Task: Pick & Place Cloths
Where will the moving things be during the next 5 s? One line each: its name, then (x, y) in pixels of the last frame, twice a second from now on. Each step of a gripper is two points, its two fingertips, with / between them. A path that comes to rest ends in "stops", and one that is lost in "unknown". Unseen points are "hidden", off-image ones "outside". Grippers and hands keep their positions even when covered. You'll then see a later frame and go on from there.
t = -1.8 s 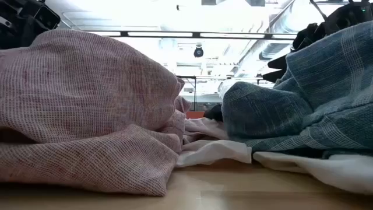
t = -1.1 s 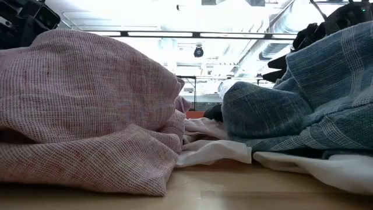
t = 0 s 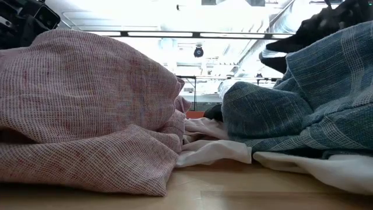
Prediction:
bright pink cloth: hidden hidden hidden hidden hidden (222, 92) (219, 56) (249, 56) (262, 74) (266, 88) (266, 107)
robot's right gripper: (264, 48)/(260, 60) (245, 62)/(244, 67) (246, 97)/(252, 105) (239, 123)/(242, 127) (233, 132)/(234, 132) (212, 76)/(212, 76) (226, 26)/(226, 26) (250, 38)/(250, 38) (259, 56)/(259, 57) (256, 79)/(256, 79) (258, 96)/(258, 96)

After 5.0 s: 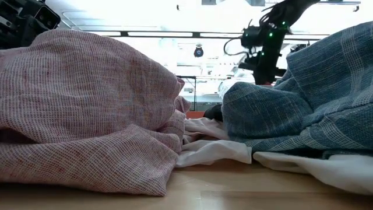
blue plaid cloth: (310, 99) (310, 99) (310, 99) (310, 99) (310, 99) (310, 99) (311, 100) (312, 103) (310, 104) (305, 105) (277, 81)
robot's right gripper: (258, 96)/(258, 96) (256, 100)/(260, 100) (255, 93)/(262, 94) (272, 60)/(278, 65) (325, 43)/(324, 52) (356, 44)/(335, 61) outside/(366, 99) outside/(352, 139) outside/(337, 151) (362, 144)/(357, 144) (293, 46)/(291, 48)

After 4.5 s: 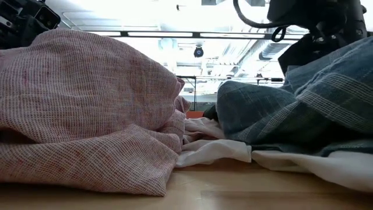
blue plaid cloth: (305, 105) (277, 81) (249, 57) (222, 37) (214, 36) (215, 39) (209, 40) (202, 39) (200, 36) (197, 37) (203, 39)
robot's left gripper: (92, 55)/(78, 44) (92, 55)/(78, 44) (92, 55)/(78, 44) (92, 55)/(78, 44) (92, 54)/(78, 44) (97, 39)/(86, 27) (109, 16)/outside outside outside outside outside
robot's right gripper: (362, 144)/(357, 144) (293, 46)/(291, 48) outside outside outside outside outside outside outside outside outside

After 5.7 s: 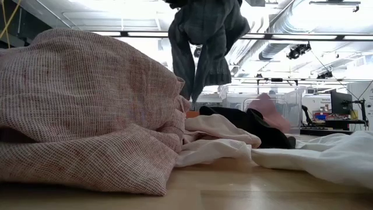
blue plaid cloth: (206, 44) (204, 47) (192, 41) (180, 34) (138, 32) (124, 47) hidden hidden hidden hidden hidden
robot's left gripper: outside outside outside outside outside (128, 19)/(133, 24) (118, 58)/(123, 59) (100, 85)/(107, 85) (103, 103)/(108, 104) (105, 112)/(109, 114) (95, 104)/(103, 109)
robot's right gripper: outside outside outside outside outside/(233, 1) outside/(233, 1) outside/(233, 2) stops

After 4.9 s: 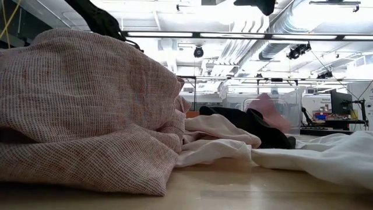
black cloth: (248, 128) (248, 128) (248, 128) (248, 128) (248, 128) (249, 130) (236, 114) (220, 93) (206, 73) (196, 51) (198, 55)
robot's left gripper: (96, 106)/(104, 112) (99, 90)/(107, 92) (113, 74)/(119, 68) (112, 74)/(117, 67) (113, 58)/(118, 54) stops
robot's right gripper: outside/(234, 5) outside/(237, 9) (252, 9)/(247, 26) (260, 47)/(247, 57) (270, 105)/(252, 107) (253, 122)/(238, 120) (240, 125)/(240, 124) (221, 60)/(221, 60) outside outside outside

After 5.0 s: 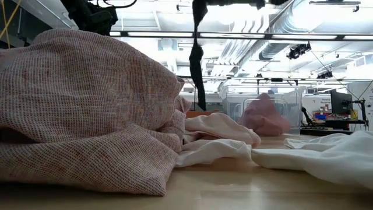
black cloth: (198, 55) (188, 71) (192, 75) (195, 81) (188, 94) (186, 103) (186, 111) hidden hidden hidden hidden
robot's left gripper: (111, 58)/(117, 52) (111, 58)/(117, 53) (111, 58)/(117, 53) (110, 58)/(116, 53) (109, 59)/(115, 54) (110, 60)/(115, 55) (108, 73)/(113, 68) (116, 69)/(120, 62) (131, 55)/(130, 42) stops
robot's right gripper: outside (195, 22)/(195, 22) (202, 23)/(202, 23) (196, 37)/(196, 37) (189, 61)/(189, 61) (186, 82)/(186, 82) (188, 86)/(189, 87) (196, 68)/(203, 74) (231, 50)/(234, 58) (299, 51)/(295, 63) (372, 71)/(360, 92)

